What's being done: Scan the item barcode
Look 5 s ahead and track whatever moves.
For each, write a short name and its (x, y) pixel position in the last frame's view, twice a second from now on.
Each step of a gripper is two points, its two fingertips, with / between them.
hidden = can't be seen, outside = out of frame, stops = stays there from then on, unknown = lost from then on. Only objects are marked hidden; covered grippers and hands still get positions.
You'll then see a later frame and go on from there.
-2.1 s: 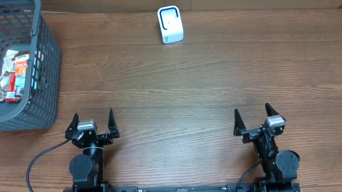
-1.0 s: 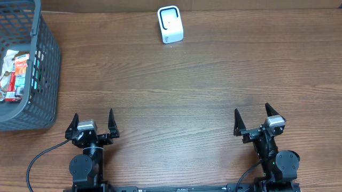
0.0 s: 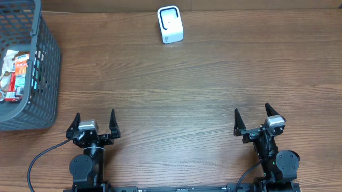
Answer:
robot's left gripper: (83, 113)/(112, 111) (85, 113)/(113, 111) (87, 119)/(115, 116) (92, 109)/(120, 110) (97, 92)/(125, 93) (94, 88)/(122, 86) (88, 81)/(117, 78) (87, 82)/(116, 78) (87, 82)/(116, 78) (86, 80)/(115, 75) (36, 45)/(69, 34)

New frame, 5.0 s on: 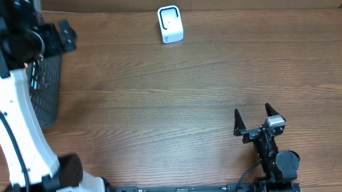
teal and orange snack packet: (20, 75) (20, 75) (20, 75) (20, 75) (20, 74) (16, 69) (7, 59) (29, 51) (100, 47) (165, 66) (208, 81)
robot's left gripper: (36, 45)/(69, 34) outside/(5, 27) outside/(25, 55) (17, 78)/(42, 69) (29, 77)/(49, 70) (32, 76)/(45, 72) (7, 60)/(22, 54) outside/(3, 33) (94, 45)/(112, 46) (180, 69)/(194, 74) (195, 76)/(209, 82)

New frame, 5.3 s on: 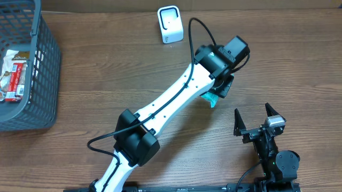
teal and orange snack packet: (215, 87) (212, 93) (210, 96) stops
robot's left gripper: (207, 84)/(220, 90) (204, 96)/(216, 100) (201, 96)/(218, 102) (204, 85)/(228, 95) (127, 28)/(159, 32) outside/(7, 30) outside outside/(26, 77) (8, 82)/(34, 76) (25, 83)/(30, 82) (12, 75)/(18, 73)

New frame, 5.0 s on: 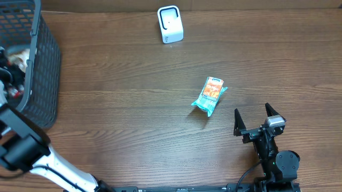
beige and brown snack pouch: (13, 71) (7, 59) (91, 81) (138, 95) (140, 99) stops
red stick sachet: (13, 79) (5, 75) (86, 104) (133, 125) (139, 136) (139, 140) stops
robot's left gripper: (12, 75)/(18, 73) outside (105, 73)/(111, 72) (139, 99)/(144, 99) (135, 104)/(152, 103) (129, 75)/(156, 74) (89, 65)/(117, 58) (82, 66)/(110, 57) stops
robot's right gripper: (237, 110)/(265, 104) (237, 110)/(265, 104) (237, 110)/(265, 104) (237, 110)/(265, 104) (237, 110)/(265, 104) (237, 110)/(265, 104) (237, 110)/(265, 104) (237, 110)/(265, 104) (235, 111)/(263, 104) (242, 106)/(269, 99) (230, 65)/(252, 67)

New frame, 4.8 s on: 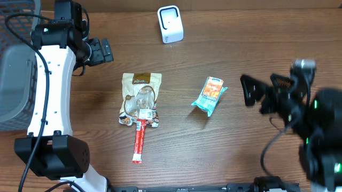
robot's right gripper: (243, 75)/(270, 73) (228, 71)/(232, 72) (216, 79)/(221, 79) (203, 77)/(219, 76) (203, 76)/(216, 76) (203, 79)/(217, 79) (217, 82)/(227, 85) (205, 78)/(213, 79) (203, 85)/(212, 86) (207, 86)/(215, 87) (209, 92)/(217, 92)

